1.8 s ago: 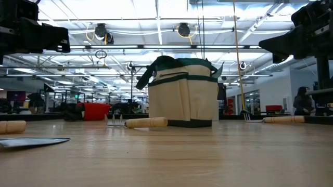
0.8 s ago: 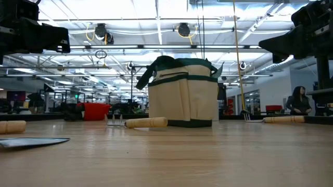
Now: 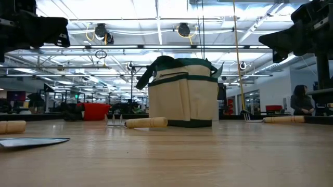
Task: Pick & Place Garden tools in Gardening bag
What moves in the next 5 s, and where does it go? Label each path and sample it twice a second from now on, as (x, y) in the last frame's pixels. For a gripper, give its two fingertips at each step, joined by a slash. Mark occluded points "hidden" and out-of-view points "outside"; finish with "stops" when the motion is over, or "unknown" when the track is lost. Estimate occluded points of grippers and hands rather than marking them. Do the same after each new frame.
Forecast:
robot's left gripper: (66, 21)/(64, 20) (74, 25)/(73, 24) (83, 29)/(82, 28) (84, 31)/(82, 28) (85, 25)/(81, 16) (93, 12)/(87, 1) (99, 11)/(94, 2) (101, 15)/(97, 6) stops
robot's right gripper: (260, 45)/(260, 45) (260, 46)/(260, 46) (261, 24)/(257, 28) (258, 11)/(252, 16) (250, 24)/(245, 29) outside/(236, 5) outside outside outside outside outside

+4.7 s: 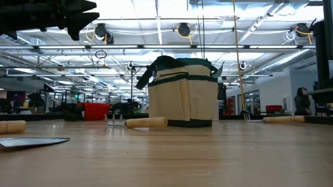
beige and green gardening bag: (183, 93) (183, 93) (183, 93) (183, 93) (183, 93) (183, 93) (184, 93) (186, 93) (190, 93) (195, 94) (196, 94)
green spray bottle: hidden hidden (332, 99) (303, 55) (257, 31) (203, 27) (186, 36) (191, 54) (194, 72) (198, 76) (199, 76)
robot's left gripper: (101, 15)/(97, 6) (101, 15)/(97, 7) (101, 16)/(97, 7) (101, 16)/(97, 7) (101, 19)/(98, 11) (101, 19)/(98, 11) (101, 20)/(98, 12) (101, 21)/(98, 13) (103, 24)/(100, 15) (139, 34)/(140, 24) (169, 58)/(172, 53)
robot's right gripper: outside outside outside outside outside outside (199, 12)/(197, 13) (200, 28)/(199, 29) (198, 46)/(197, 47) (203, 49)/(201, 50) (203, 49)/(202, 51)

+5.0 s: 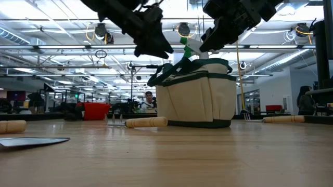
beige and green gardening bag: (196, 94) (196, 94) (198, 93) (199, 93) (199, 93) (199, 91) (201, 92) (201, 92) (201, 93) (205, 94) (211, 94)
green spray bottle: (199, 76) (199, 76) (200, 77) (200, 78) (200, 79) (202, 78) (203, 78) (203, 78) (205, 80) (210, 86) (213, 90)
robot's left gripper: (169, 58)/(172, 53) (166, 67)/(169, 63) (168, 73)/(171, 71) (168, 73)/(170, 71) (167, 74)/(168, 74) (165, 76)/(165, 75) (164, 76)/(164, 76) (162, 77)/(162, 77) (161, 78)/(161, 78) (165, 75)/(166, 75) (164, 71)/(165, 71)
robot's right gripper: (203, 49)/(202, 51) (203, 49)/(202, 51) (203, 50)/(202, 51) (203, 49)/(202, 51) (202, 51)/(201, 52) (204, 51)/(203, 53) (208, 50)/(207, 52) (203, 46)/(203, 47) (207, 46)/(207, 47) (220, 59)/(220, 60) (223, 66)/(223, 67)

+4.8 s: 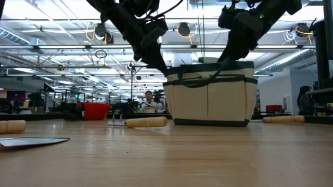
robot's left gripper: (166, 70)/(166, 70) (161, 73)/(161, 73) (173, 62)/(175, 60) (178, 65)/(181, 62) (178, 75)/(181, 73) (177, 75)/(180, 73) (178, 75)/(178, 75) (177, 75)/(177, 75) (178, 73)/(178, 73) (175, 70)/(177, 69) (153, 53)/(155, 52)
robot's right gripper: (224, 67)/(224, 68) (223, 66)/(223, 67) (223, 66)/(223, 67) (223, 66)/(223, 67) (223, 66)/(222, 67) (223, 66)/(223, 67) (223, 66)/(223, 67) (227, 61)/(227, 62) (230, 62)/(229, 64) (229, 60)/(227, 64) (224, 52)/(222, 57)

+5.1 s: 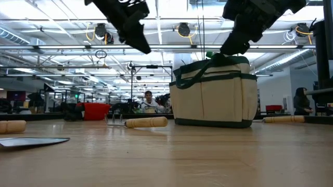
robot's left gripper: (147, 54)/(149, 53) (116, 69)/(118, 69) (100, 83)/(102, 85) (93, 86)/(95, 88) (92, 89)/(94, 89) (90, 89)/(93, 90) (89, 101)/(92, 102) (89, 103)/(92, 103) (89, 107)/(92, 108) stops
robot's right gripper: (223, 50)/(221, 55) (217, 39)/(215, 45) stops

